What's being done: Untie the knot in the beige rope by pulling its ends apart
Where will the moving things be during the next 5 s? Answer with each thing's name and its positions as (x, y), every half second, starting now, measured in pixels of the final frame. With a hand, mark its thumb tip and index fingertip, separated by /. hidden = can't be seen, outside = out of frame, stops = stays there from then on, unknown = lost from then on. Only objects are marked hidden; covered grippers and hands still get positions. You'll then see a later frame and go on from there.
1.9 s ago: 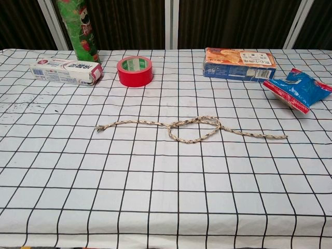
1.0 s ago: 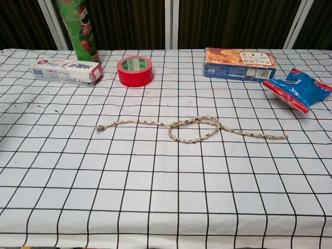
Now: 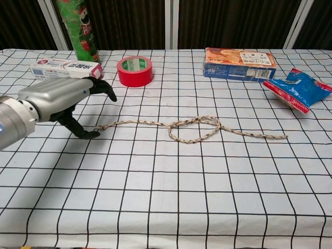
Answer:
beige braided rope: (191, 129) (191, 129) (191, 129) (191, 129) (191, 129) (191, 129) (191, 128) (183, 126) (180, 126) stops
left robot hand: (99, 134)/(115, 100) (114, 128)/(123, 107) (113, 131)/(117, 117) (112, 127)/(113, 121) (111, 126)/(110, 123) (110, 125)/(109, 122) (110, 122)/(109, 119) (102, 115)/(101, 113) (99, 116)/(98, 113) stops
right robot hand: outside outside outside outside outside outside outside outside (331, 125)/(322, 98) (314, 132)/(300, 107) (293, 134)/(281, 114)

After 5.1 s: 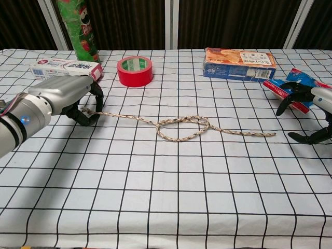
left robot hand: (99, 115)/(98, 112) (98, 114)/(97, 112) (96, 113)/(95, 110) (95, 113)/(95, 110) (96, 113)/(95, 110) (96, 113)/(95, 110) (94, 113)/(94, 110) (90, 110)/(89, 107) (78, 106)/(77, 103) (62, 104)/(61, 100) (38, 98)/(37, 95)
right robot hand: (289, 134)/(278, 115) (276, 137)/(266, 121) (270, 137)/(262, 125) (269, 138)/(262, 128) (266, 137)/(262, 130) (265, 136)/(262, 132) (265, 135)/(264, 132) (270, 131)/(270, 128) (287, 127)/(286, 123) (312, 122)/(312, 117) outside

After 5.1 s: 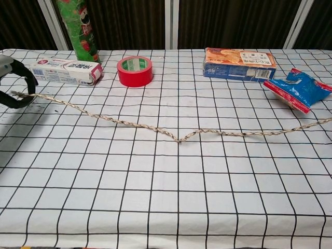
beige braided rope: (180, 129) (180, 121) (179, 124) (179, 132) (180, 135) (180, 136) stops
left robot hand: (33, 96)/(32, 94) (17, 104)/(16, 101) (15, 112)/(14, 109) (18, 118)/(17, 116) (21, 122)/(20, 120) (23, 124)/(22, 122) (24, 124)/(23, 122) (23, 123)/(22, 121) (21, 123)/(24, 117) (10, 110)/(17, 88) outside

